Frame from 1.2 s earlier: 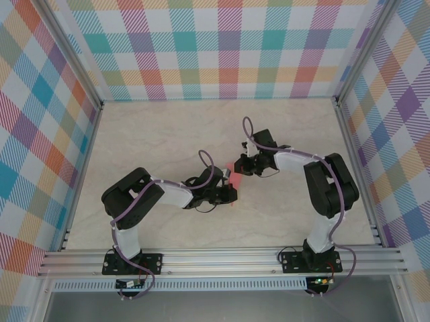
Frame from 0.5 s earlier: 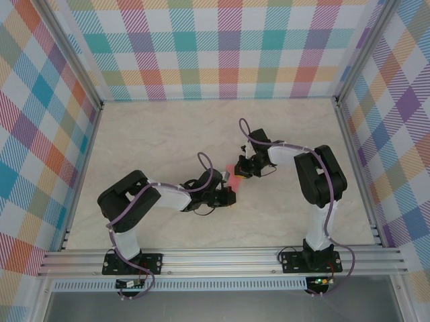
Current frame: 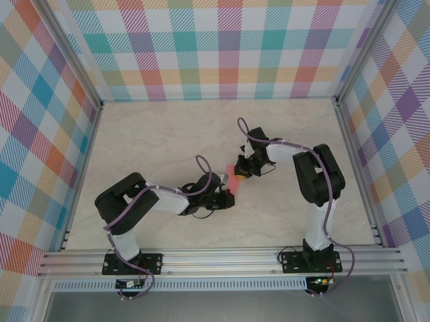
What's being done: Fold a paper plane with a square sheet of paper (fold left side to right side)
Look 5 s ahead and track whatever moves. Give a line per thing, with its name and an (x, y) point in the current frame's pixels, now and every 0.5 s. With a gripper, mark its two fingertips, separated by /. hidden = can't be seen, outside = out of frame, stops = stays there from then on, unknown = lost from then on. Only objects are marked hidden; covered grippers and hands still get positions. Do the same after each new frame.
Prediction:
pink paper plane: (235, 180) (235, 180) (235, 180) (235, 180) (237, 178) (238, 176) (237, 176) (236, 180) (241, 175) (223, 180) (228, 183)
robot's left gripper: (235, 203)/(235, 203) (233, 206)/(233, 206) (230, 212)/(230, 212) (234, 200)/(234, 200) (231, 206)/(231, 206) (208, 186)/(212, 186) (195, 182)/(201, 182) (184, 178)/(195, 176) (180, 178)/(191, 177) (170, 181)/(194, 178) (180, 178)/(203, 178)
robot's right gripper: (236, 175)/(236, 175) (236, 175)/(236, 175) (236, 175)/(236, 175) (236, 175)/(236, 175) (236, 173)/(238, 174) (239, 153)/(253, 154) (240, 180)/(242, 180) (241, 184)/(241, 184) (249, 177)/(249, 177) (233, 181)/(233, 181) (248, 186)/(257, 187)

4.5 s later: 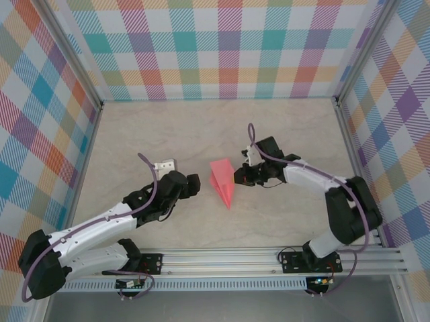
pink paper plane: (223, 180) (228, 183) (232, 185) (235, 187) (236, 162) (236, 149) (236, 152) stops
robot's left gripper: (170, 182)/(194, 178) (180, 178)/(203, 178) (184, 176)/(207, 176) (184, 176)/(207, 176) (185, 178)/(207, 179) (186, 180)/(208, 181) (185, 180)/(208, 181) (158, 173)/(181, 165) (118, 167)/(143, 157) (126, 171)/(150, 166) (135, 165)/(158, 163)
robot's right gripper: (233, 181)/(233, 181) (248, 186)/(257, 187) (236, 196)/(247, 194) (236, 198)/(238, 197) (237, 159)/(237, 159) (236, 160)/(236, 160) (235, 162)/(240, 162) (240, 151)/(260, 149) (286, 159)/(310, 161) (282, 156)/(304, 155) (283, 155)/(304, 155)

